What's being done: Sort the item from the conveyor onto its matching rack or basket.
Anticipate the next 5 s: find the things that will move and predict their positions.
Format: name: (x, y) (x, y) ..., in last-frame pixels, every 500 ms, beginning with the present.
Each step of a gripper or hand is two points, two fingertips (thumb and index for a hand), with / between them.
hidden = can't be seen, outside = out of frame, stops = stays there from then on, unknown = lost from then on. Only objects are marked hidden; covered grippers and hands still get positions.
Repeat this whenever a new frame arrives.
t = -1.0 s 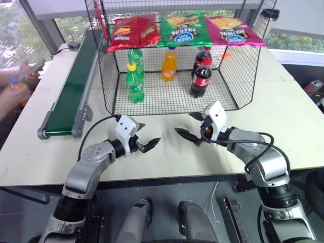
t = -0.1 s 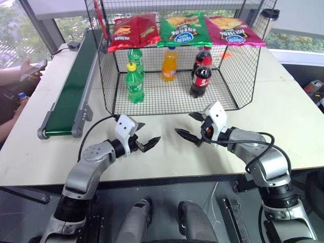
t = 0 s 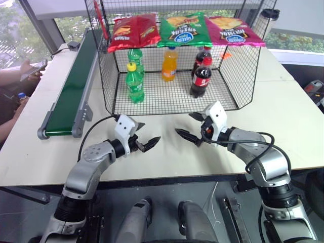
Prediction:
orange soda bottle with blue cap: (25, 104) (15, 65) (70, 36) (79, 39) (72, 51) (67, 65) (58, 81) (47, 98) (70, 104) (137, 110) (154, 119)
left gripper: (145, 124)/(161, 137) (145, 123)/(161, 136) (144, 121)/(160, 134) (141, 117)/(157, 131) (105, 111)/(126, 119) (47, 113)/(71, 114) (46, 112)/(70, 113) (46, 109)/(70, 110) (73, 110)/(95, 113) (138, 121)/(151, 128) (154, 129)/(165, 137)
right gripper: (175, 129)/(188, 114) (174, 129)/(188, 114) (174, 127)/(188, 112) (173, 128)/(187, 113) (167, 131)/(179, 112) (157, 134)/(165, 109) (157, 134)/(165, 110) (158, 135)/(166, 111) (158, 134)/(167, 111) (158, 131)/(167, 108) (155, 127)/(167, 105)
hand on the right: (21, 103)/(28, 99) (10, 59)/(22, 62) (61, 32)/(75, 30) (35, 87)/(44, 84) (16, 116)/(21, 114) outside outside outside outside outside outside

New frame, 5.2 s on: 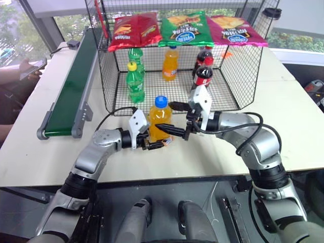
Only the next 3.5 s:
orange soda bottle with blue cap: (160, 122) (160, 119) (168, 103) (173, 85) (173, 82) (174, 85) stops
left gripper: (160, 133)/(171, 141) (159, 130)/(172, 139) (145, 119)/(159, 132) (128, 111)/(148, 120) (124, 110)/(148, 115) (124, 110)/(148, 115) (127, 112)/(149, 119) (132, 115)/(151, 125)
right gripper: (154, 125)/(167, 104) (153, 121)/(163, 105) (160, 104)/(170, 93) (165, 83)/(177, 77) (163, 77)/(180, 71) (166, 79)/(186, 71) (171, 100)/(188, 89) (170, 131)/(181, 114)

